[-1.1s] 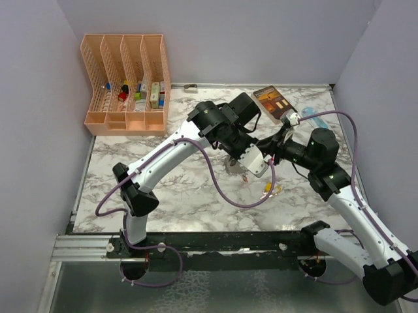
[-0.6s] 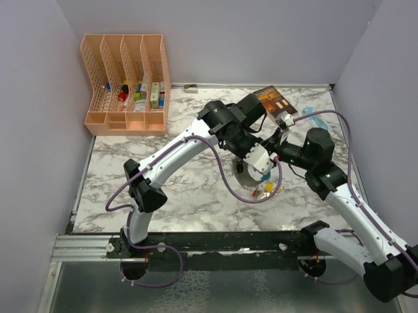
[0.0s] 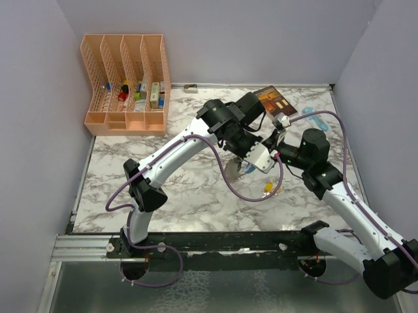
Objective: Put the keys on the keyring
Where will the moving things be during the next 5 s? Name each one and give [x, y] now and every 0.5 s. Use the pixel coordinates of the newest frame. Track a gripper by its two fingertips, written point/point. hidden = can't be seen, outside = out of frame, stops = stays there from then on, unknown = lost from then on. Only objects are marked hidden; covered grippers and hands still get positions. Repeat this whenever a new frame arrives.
large metal keyring with blue handle: [239, 168] [239, 164] [241, 165] [245, 166] [249, 168] [251, 163] [251, 160] [251, 164] [250, 167] [249, 164] [252, 164]
robot's left gripper: [245, 152]/[245, 153] [246, 151]/[246, 151] [246, 151]/[245, 152] [247, 137]/[244, 142] [245, 126]/[243, 131] [243, 138]/[241, 143] [249, 143]/[246, 151] [249, 149]/[246, 157] [253, 144]/[249, 154] [251, 152]/[249, 156] [247, 157]/[247, 157]
robot's right gripper: [244, 155]/[248, 150] [244, 153]/[246, 150] [244, 153]/[245, 152] [247, 153]/[247, 152] [254, 148]/[255, 148] stops

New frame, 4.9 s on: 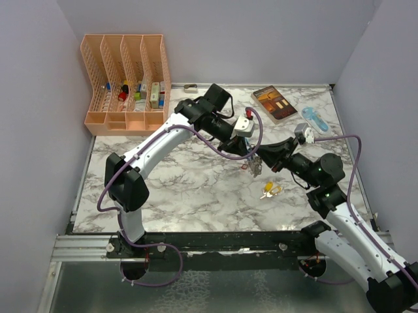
large metal keyring with blue handle: [253, 162] [248, 170] [246, 170] [242, 162] [232, 118] [235, 106] [237, 111] [237, 119] [237, 124] stops
robot's left gripper: [248, 156]/[248, 156] [245, 154]/[245, 155] [244, 151]/[244, 151] [242, 141]/[241, 141] [233, 96]/[233, 96] [226, 89]/[226, 90] [215, 105]/[216, 108] [201, 81]/[211, 100] [195, 76]/[208, 94] stops
robot's right gripper: [254, 146]/[254, 146] [253, 151]/[254, 150] [252, 153]/[253, 152] [245, 153]/[253, 144] [252, 136]/[270, 130] [261, 137]/[279, 136] [259, 138]/[278, 137] [263, 135]/[283, 135] [269, 130]/[290, 132] stops

